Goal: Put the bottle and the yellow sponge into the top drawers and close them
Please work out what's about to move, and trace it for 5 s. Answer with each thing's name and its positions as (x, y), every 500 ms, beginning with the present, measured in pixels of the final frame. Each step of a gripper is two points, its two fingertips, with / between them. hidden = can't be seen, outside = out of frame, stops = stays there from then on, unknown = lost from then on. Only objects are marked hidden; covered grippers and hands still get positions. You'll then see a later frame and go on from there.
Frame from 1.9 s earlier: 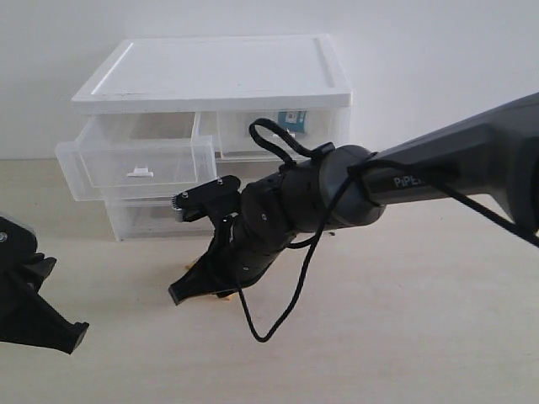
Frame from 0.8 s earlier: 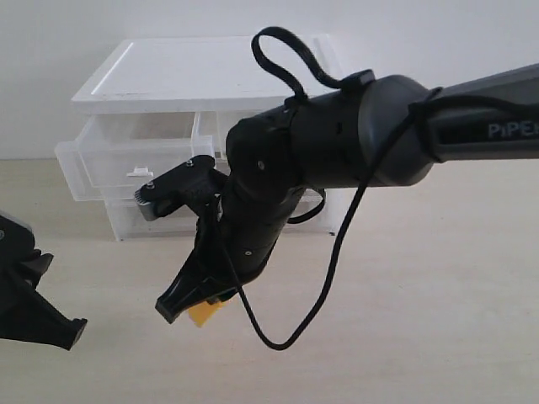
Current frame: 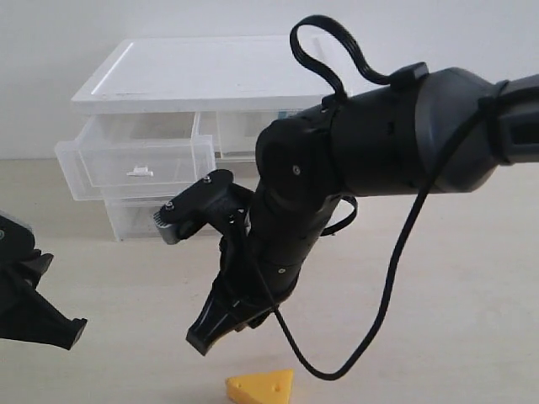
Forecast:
yellow wedge sponge: (261, 391) (261, 391) (261, 391) (263, 392) (295, 368) (296, 344) (268, 296) (235, 235) (201, 154) (187, 126) (264, 175)
robot's left gripper: (38, 259)/(42, 261) (40, 262)/(44, 264) (41, 263)/(45, 265) (42, 263)/(46, 265) (42, 263)/(46, 265) (42, 264)/(46, 266) (56, 271)/(59, 273) (56, 271)/(59, 273) (58, 274)/(61, 276) (59, 276)/(63, 278) (66, 273)/(69, 275)
robot's right gripper: (228, 321)/(241, 306) (254, 370)/(276, 328) outside/(277, 370) outside/(276, 389) (264, 400)/(279, 360) (262, 357)/(278, 318) (239, 319)/(257, 281) (197, 248)/(219, 212) (150, 143)/(177, 110) (136, 118)/(163, 89) (142, 95)/(142, 95)

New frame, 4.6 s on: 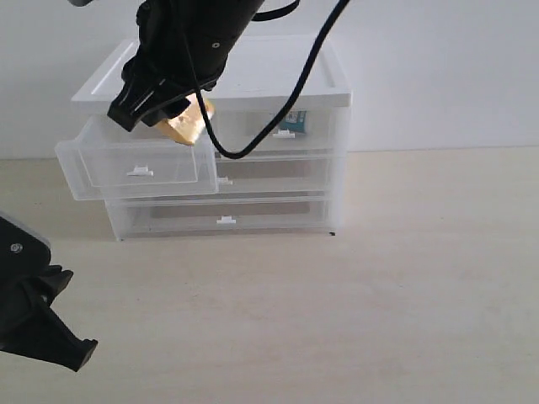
yellow wedge sponge: (184, 120) (283, 188) (382, 256) stops
robot's left gripper: (59, 276)/(63, 278) (71, 272)/(74, 274) stops
robot's right gripper: (141, 115)/(164, 90) (141, 90)/(141, 90) (173, 66)/(173, 66) (183, 63)/(183, 63) (217, 85)/(217, 85) (320, 101)/(320, 101) (377, 165)/(377, 165) (427, 190)/(427, 190) (409, 229)/(410, 228) (385, 236)/(408, 213) (381, 229)/(403, 205)

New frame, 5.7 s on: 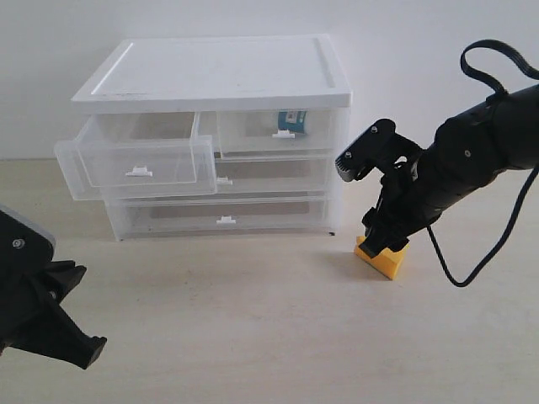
robot's right gripper: (372, 239)/(399, 208) (371, 248)/(398, 217) (367, 265)/(393, 235) (367, 269)/(392, 239) (370, 271)/(395, 239) (371, 269)/(394, 241) (372, 265)/(392, 240) (373, 273)/(399, 241) (374, 274)/(400, 242) (376, 275)/(405, 242) (380, 279)/(410, 246)

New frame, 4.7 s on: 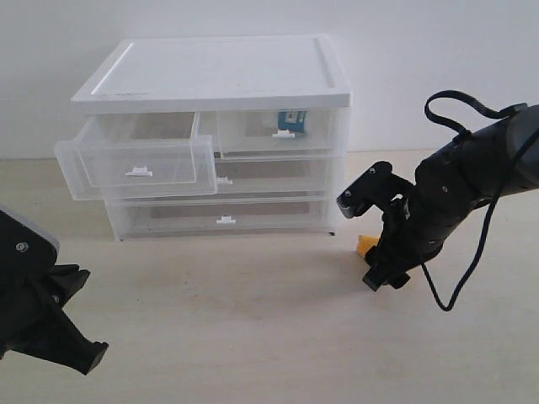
yellow wedge sponge: (383, 256) (383, 256) (383, 256) (383, 256) (383, 256) (383, 256) (383, 256) (383, 256) (381, 253) (378, 250) (380, 226)
robot's right gripper: (379, 278)/(409, 245) (380, 277)/(409, 244) (379, 272)/(409, 239) (383, 277)/(414, 245) (379, 276)/(412, 246) (368, 271)/(400, 242) (387, 282)/(421, 253) (375, 278)/(408, 249) (371, 276)/(396, 256) (371, 276)/(396, 255) (375, 239)/(402, 219)

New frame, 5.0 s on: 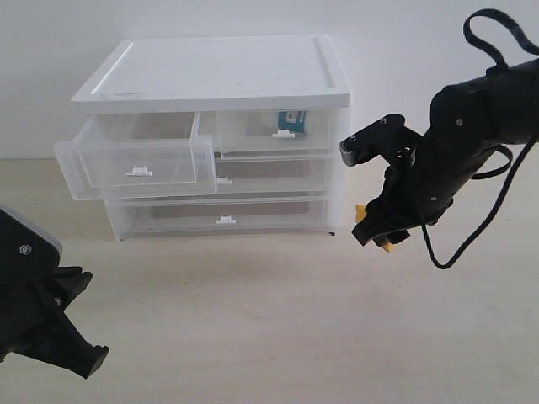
yellow wedge sponge: (380, 226) (365, 187) (312, 140) (196, 115) (143, 109) (130, 103) (120, 102) (125, 122) (125, 124) (124, 122) (145, 165)
robot's right gripper: (375, 239)/(402, 219) (360, 200)/(390, 183) (308, 154)/(340, 134) (197, 130)/(231, 107) (140, 121)/(173, 98) (126, 118)/(160, 99) (116, 118)/(151, 101) (119, 137)/(154, 120) (120, 138)/(153, 121) (117, 134)/(151, 116) (118, 137)/(161, 112)

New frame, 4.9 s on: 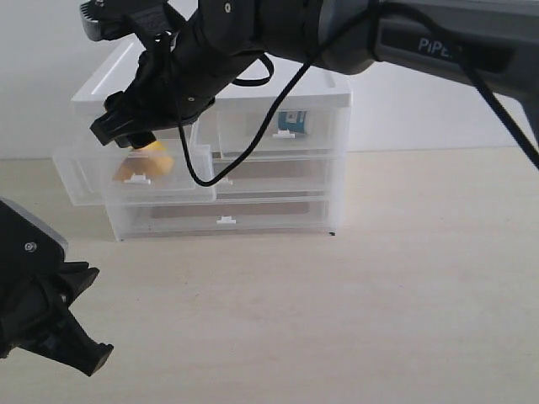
small clear plastic drawer: (136, 163) (134, 164) (133, 165) (133, 165) (137, 162) (139, 160) (140, 156) (146, 147) (152, 138) (155, 134) (156, 133)
robot's left gripper: (88, 273)/(92, 276) (88, 273)/(92, 276) (89, 270)/(92, 273) (85, 212)/(89, 214) (125, 186)/(128, 187) (110, 192)/(156, 197) (118, 174)/(164, 178) (131, 162)/(175, 166) (141, 126)/(185, 130) stops
robot's right gripper: (116, 137)/(158, 113) (147, 99)/(163, 90) (211, 77)/(211, 76) (297, 118)/(297, 118) (334, 141)/(335, 141) (327, 136)/(327, 136) (325, 136)/(326, 136) (321, 150)/(321, 150) (314, 153)/(314, 153) stops

